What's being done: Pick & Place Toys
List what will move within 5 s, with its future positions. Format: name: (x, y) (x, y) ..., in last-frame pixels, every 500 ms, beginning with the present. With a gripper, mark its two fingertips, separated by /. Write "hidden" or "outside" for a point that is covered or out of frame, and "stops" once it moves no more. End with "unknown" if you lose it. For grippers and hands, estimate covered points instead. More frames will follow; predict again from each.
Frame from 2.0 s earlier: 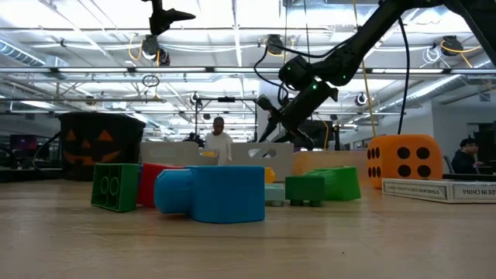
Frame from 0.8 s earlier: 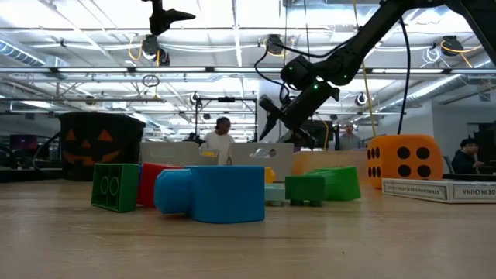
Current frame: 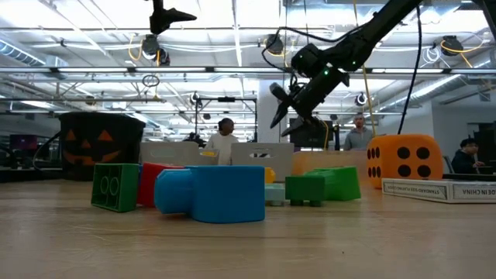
robot's left gripper: (197, 19)/outside (205, 7)/outside outside outside (181, 13)/outside (126, 109)/(143, 73) (132, 130)/(172, 105) (112, 156)/(162, 150) (112, 156)/(161, 154) (110, 172)/(145, 174) (113, 174)/(139, 176)
robot's right gripper: (274, 125)/(284, 133) (262, 65)/(268, 76) (249, 1)/(250, 17) outside (307, 3)/(311, 17) (309, 13)/(313, 25) (330, 62)/(332, 71) (332, 63)/(333, 70) stops

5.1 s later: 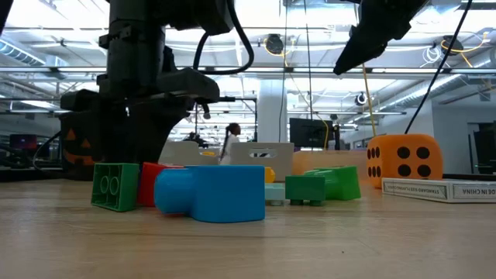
robot's left gripper: (113, 174)/(138, 176) (115, 172)/(133, 174) (133, 120)/(149, 116) (213, 10)/outside outside outside outside outside outside outside outside
robot's right gripper: (335, 62)/(334, 70) (335, 62)/(334, 70) (319, 39)/(319, 49) outside outside outside outside outside outside outside outside

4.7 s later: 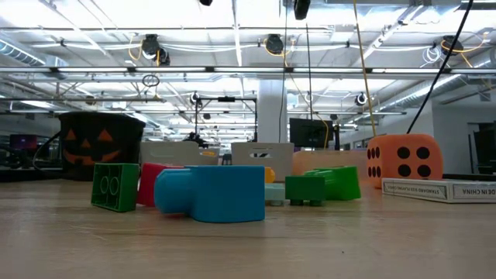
small blue toy block: hidden hidden hidden (266, 4) (266, 3) (264, 9) (260, 15) (259, 20) (259, 22) (259, 24) (250, 30)
robot's left gripper: outside outside outside (236, 22)/outside (253, 18)/outside (255, 19)/outside (255, 24)/outside (258, 33)/(260, 5) (260, 29)/(262, 9) (260, 27)/(261, 11) (255, 35)/(256, 20)
robot's right gripper: outside outside outside outside/(266, 12) outside/(266, 10) (267, 2)/(265, 19) (261, 12)/(260, 28) (262, 13)/(261, 28) (262, 14)/(261, 30) (262, 11)/(261, 32) (265, 8)/(263, 39)

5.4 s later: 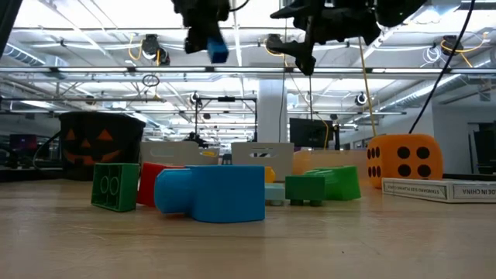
small blue toy block: (217, 49) (193, 89) (183, 117) (182, 134) hidden hidden hidden hidden hidden hidden hidden
robot's left gripper: (220, 54)/(222, 44) (185, 93)/(192, 89) (186, 119)/(194, 116) (182, 139)/(191, 137) (181, 144)/(190, 143) (182, 148)/(190, 148) (181, 150)/(189, 150) (180, 149)/(191, 148) (193, 115)/(204, 112) (201, 24)/(207, 11) outside
robot's right gripper: (273, 17)/(271, 45) (273, 36)/(275, 60) (273, 45)/(277, 67) (274, 47)/(278, 69) (276, 50)/(280, 73) (275, 54)/(280, 75) (275, 54)/(280, 75) (278, 68)/(284, 90) (276, 56)/(279, 79) (281, 39)/(282, 62) (282, 34)/(283, 58)

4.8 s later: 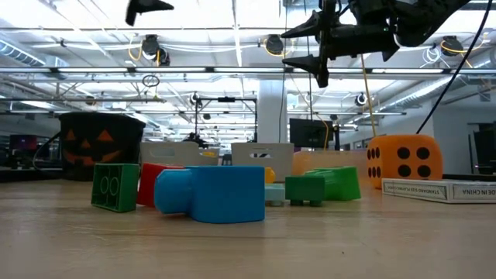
robot's left gripper: (176, 9)/outside (155, 17)/outside (158, 33)/(160, 15) (158, 32)/(161, 13) (158, 32)/(161, 13) (158, 32)/(161, 13) (158, 32)/(161, 13) (158, 32)/(161, 13) (158, 32)/(161, 13) (160, 21)/(162, 0) (168, 15)/outside
robot's right gripper: (283, 36)/(284, 59) (279, 32)/(281, 56) (278, 32)/(280, 56) (278, 32)/(280, 56) (280, 25)/(279, 50) (280, 25)/(279, 50) outside/(282, 2) (294, 3)/(293, 24) (348, 68)/(343, 81) (363, 67)/(358, 81) (366, 56)/(364, 71)

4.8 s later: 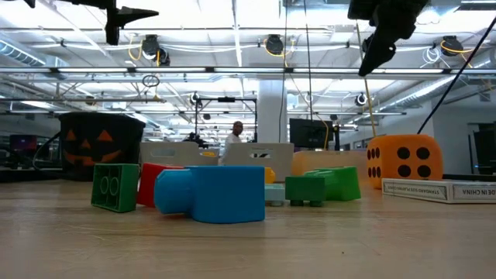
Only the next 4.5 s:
large orange die: (405, 162) (405, 162) (405, 162) (405, 162) (405, 162) (403, 162) (401, 162) (398, 156) (388, 139) (381, 126)
robot's left gripper: (162, 14)/outside (186, 6)/outside outside stops
robot's right gripper: (364, 58)/(361, 73) (384, 64)/(379, 77) (396, 66)/(384, 84) (413, 112)/(397, 124) (407, 125)/(392, 136) (407, 135)/(390, 143) (404, 136)/(385, 143) (411, 146)/(393, 152) (405, 142)/(390, 149) (373, 92)/(370, 108)

